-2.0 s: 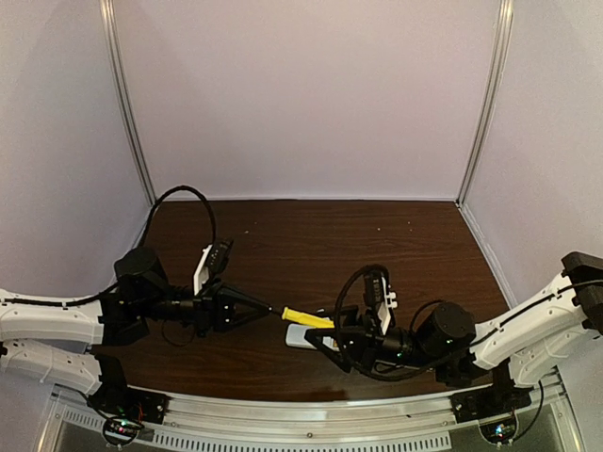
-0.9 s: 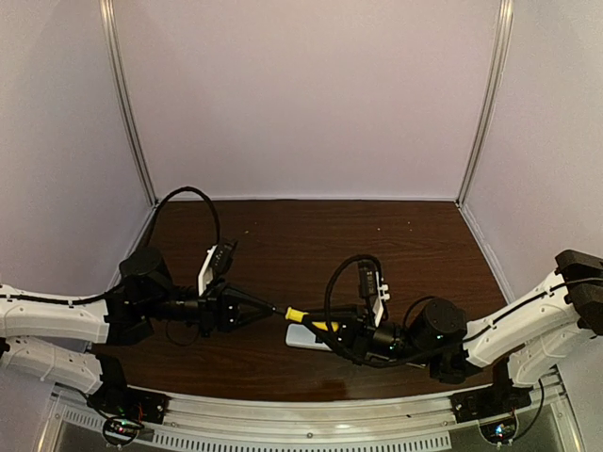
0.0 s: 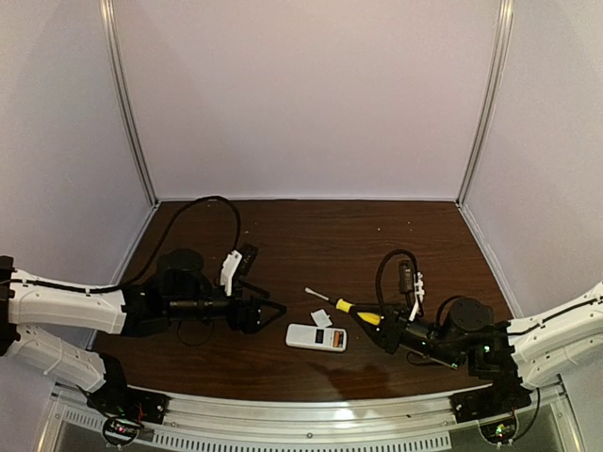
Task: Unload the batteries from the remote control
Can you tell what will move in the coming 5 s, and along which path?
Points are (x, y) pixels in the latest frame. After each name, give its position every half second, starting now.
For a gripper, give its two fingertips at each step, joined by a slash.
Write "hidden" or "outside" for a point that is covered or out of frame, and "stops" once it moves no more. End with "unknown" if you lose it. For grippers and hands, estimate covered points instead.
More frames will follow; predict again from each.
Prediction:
yellow-handled screwdriver: (349, 308) (391, 308) (395, 311) (394, 313) (391, 315) (390, 317) (390, 318) (391, 318) (393, 320) (391, 316) (386, 309)
white remote control: (317, 338) (317, 338) (317, 338) (317, 338) (319, 340) (320, 340) (321, 340) (321, 339) (322, 337) (315, 331) (302, 322)
orange battery: (336, 339) (336, 339) (336, 339) (336, 339) (337, 332) (337, 332) (338, 332) (339, 331) (339, 329) (330, 322) (316, 312)
robot's left gripper: (268, 295)/(285, 310) (273, 300)/(291, 322) (288, 314)/(297, 346) (295, 324)/(297, 352) (302, 337)/(303, 362) (301, 329)/(311, 359) (302, 326)/(316, 357) (306, 326)/(318, 353) (310, 330)/(319, 349) (306, 332)/(316, 353) (287, 318)/(299, 340)
robot's right gripper: (351, 309)/(354, 308) (395, 309)/(399, 308) (397, 313)/(402, 313) (397, 314)/(401, 313) (394, 317)/(399, 315) (393, 318)/(397, 316) (394, 320)/(398, 319) (395, 319)/(399, 318) (396, 321)/(400, 320) (398, 316)/(403, 315) (389, 312)/(394, 310)

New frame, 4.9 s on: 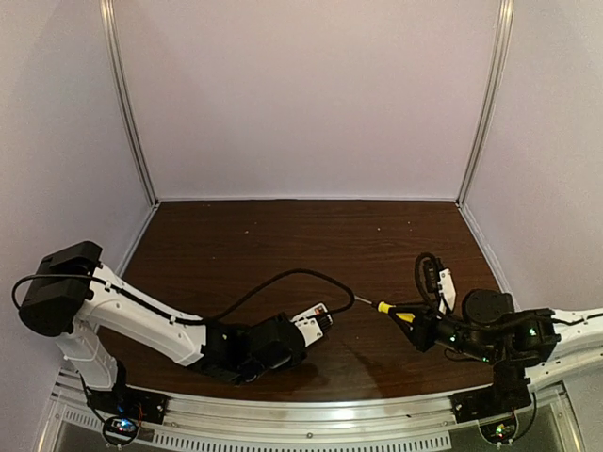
yellow-handled screwdriver: (387, 309) (376, 313) (365, 322) (357, 327) (354, 325) (360, 319) (365, 323) (364, 355) (353, 366) (357, 353) (355, 358)
white remote control: (303, 322) (295, 319) (298, 316) (298, 314) (298, 314) (302, 318) (308, 334) (309, 351) (310, 362) stops
orange battery: (318, 312) (310, 310) (312, 307) (311, 304) (312, 303) (317, 309) (326, 328) (328, 347) (332, 359) stops
robot's left gripper: (290, 318)/(302, 340) (283, 312)/(296, 334) (281, 314)/(294, 336) (281, 312)/(294, 333) (282, 310)/(296, 332) (285, 312)/(298, 334) (293, 325)/(302, 349) (295, 340)/(302, 365) (300, 348)/(304, 373) stops
robot's right gripper: (391, 311)/(395, 308) (380, 314)/(385, 312) (368, 324)/(374, 322) (358, 330)/(364, 328) (356, 327)/(362, 327) (359, 315)/(366, 313) (373, 326)/(378, 320) (368, 358)/(371, 350) (357, 370)/(359, 361) (361, 357)/(364, 348) (361, 362)/(364, 353)

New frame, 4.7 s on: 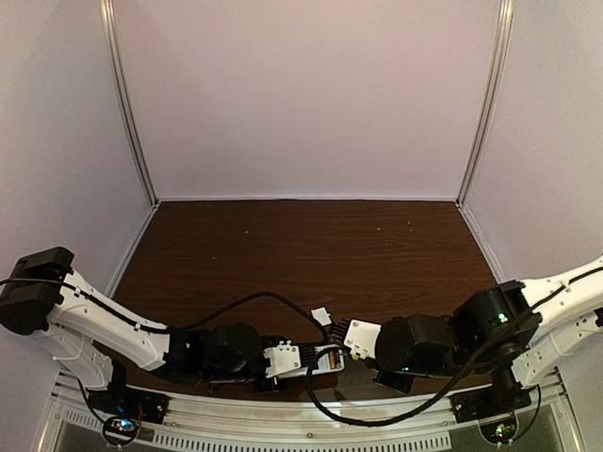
yellow-handled screwdriver: (356, 354) (355, 361) (354, 364) (352, 369) (344, 375) (336, 382) (331, 382) (330, 380) (331, 374) (334, 366) (342, 359)
white remote control: (312, 363) (311, 363) (311, 363) (309, 368) (304, 374) (300, 378) (299, 378) (298, 372) (298, 365) (300, 359) (304, 354)
orange battery: (333, 359) (332, 361) (332, 362) (329, 367) (326, 374) hidden hidden hidden hidden (319, 357) (322, 350)
robot's left gripper: (299, 349)/(304, 375) (299, 349)/(304, 374) (298, 349)/(303, 375) (297, 353)/(300, 379) (294, 359)/(296, 384) (292, 365)/(293, 390) (292, 365)/(293, 390) (291, 358)/(294, 382) (290, 354)/(294, 378) (289, 350)/(294, 373) (293, 346)/(299, 369)
robot's right gripper: (361, 359)/(364, 350) (360, 366)/(363, 358) (361, 369)/(364, 361) (358, 375)/(361, 366) (353, 383)/(355, 374) (346, 391)/(348, 382) (344, 391)/(345, 383) (342, 385)/(344, 376) (340, 381)/(343, 373) (342, 372)/(347, 366) (342, 364)/(348, 360)

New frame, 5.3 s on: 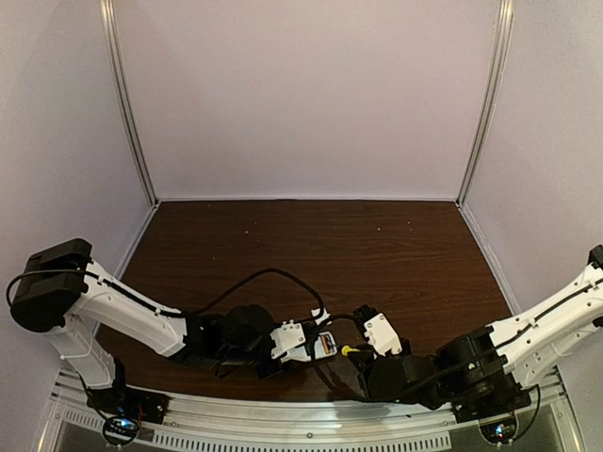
yellow-handled screwdriver: (349, 351) (353, 350) (357, 350) (361, 340) (369, 318) (374, 323) (364, 335) (357, 341) (353, 344) (349, 347) (340, 349)
white remote control: (307, 348) (307, 349) (306, 346) (306, 341) (309, 339) (306, 343) (306, 349) (303, 350) (302, 350) (300, 350) (295, 352)
robot's left gripper: (295, 340)/(302, 362) (296, 341)/(303, 364) (295, 338)/(302, 361) (297, 331)/(304, 354) (291, 333)/(298, 355) (293, 334)/(299, 358) (291, 337)/(295, 361) (290, 339)/(294, 364) (290, 339)/(295, 363) (288, 339)/(293, 363) (284, 341)/(288, 365)
robot's right gripper: (349, 355)/(356, 351) (354, 353)/(361, 349) (361, 356)/(368, 352) (359, 344)/(365, 341) (374, 319)/(380, 316) (376, 327)/(382, 323) (369, 335)/(375, 331) (359, 343)/(365, 339) (354, 346)/(359, 342) (352, 348)/(358, 345) (342, 350)/(348, 347)

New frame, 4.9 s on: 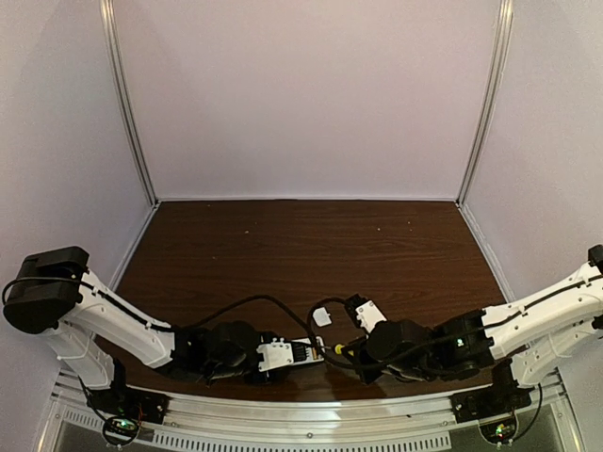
yellow-handled screwdriver: (341, 349) (336, 350) (333, 347) (329, 335) (326, 333) (335, 334) (340, 336) (344, 330) (350, 327) stops
white remote control: (295, 352) (293, 352) (292, 350) (289, 343) (286, 338) (290, 340) (293, 343) (297, 343) stops
orange battery: (314, 350) (312, 350) (311, 348) (307, 340) (303, 334) (308, 336) (311, 340) (316, 339) stops
robot's left gripper: (285, 341)/(289, 365) (283, 341)/(288, 364) (282, 339)/(287, 363) (279, 334)/(285, 357) (275, 329)/(282, 352) (280, 331)/(286, 354) (282, 334)/(288, 357) (287, 332)/(293, 356) stops
robot's right gripper: (343, 350)/(349, 347) (337, 352)/(343, 349) (333, 348)/(340, 344) (330, 337)/(336, 334) (328, 336)/(334, 334) (339, 336)/(344, 333) (344, 337)/(348, 334) (348, 328)/(353, 326) (354, 327)/(359, 324) stops

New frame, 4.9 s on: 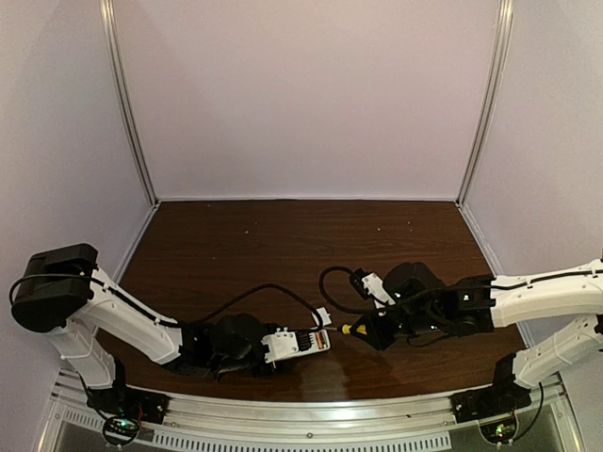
yellow-handled screwdriver: (349, 330) (364, 319) (349, 340) (342, 333) (340, 331) (340, 328) (336, 331) (333, 335) (333, 336) (332, 332) (339, 313)
white remote control: (301, 344) (300, 343) (297, 342) (296, 342) (296, 342) (296, 342) (294, 343) (292, 341) (292, 338) (290, 333) (289, 330)
orange battery: (319, 340) (318, 340) (316, 337) (314, 337) (314, 337) (314, 337) (312, 339) (310, 338) (308, 336) (322, 368) (319, 389)
robot's left gripper: (289, 333)/(295, 357) (288, 333)/(294, 357) (285, 331)/(292, 355) (284, 331)/(290, 354) (284, 331)/(290, 354) (284, 331)/(290, 354) (282, 333)/(288, 356) (280, 330)/(286, 353) (279, 328)/(286, 351) (276, 323)/(284, 346) (275, 321)/(284, 344)
robot's right gripper: (352, 330)/(357, 326) (366, 322)/(371, 318) (351, 342)/(356, 338) (344, 334)/(349, 330) (343, 332)/(348, 328) (343, 330)/(348, 325) (339, 333)/(344, 329) (335, 337)/(339, 332) (335, 338)/(339, 333) (332, 335)/(337, 331) (335, 321)/(339, 317)

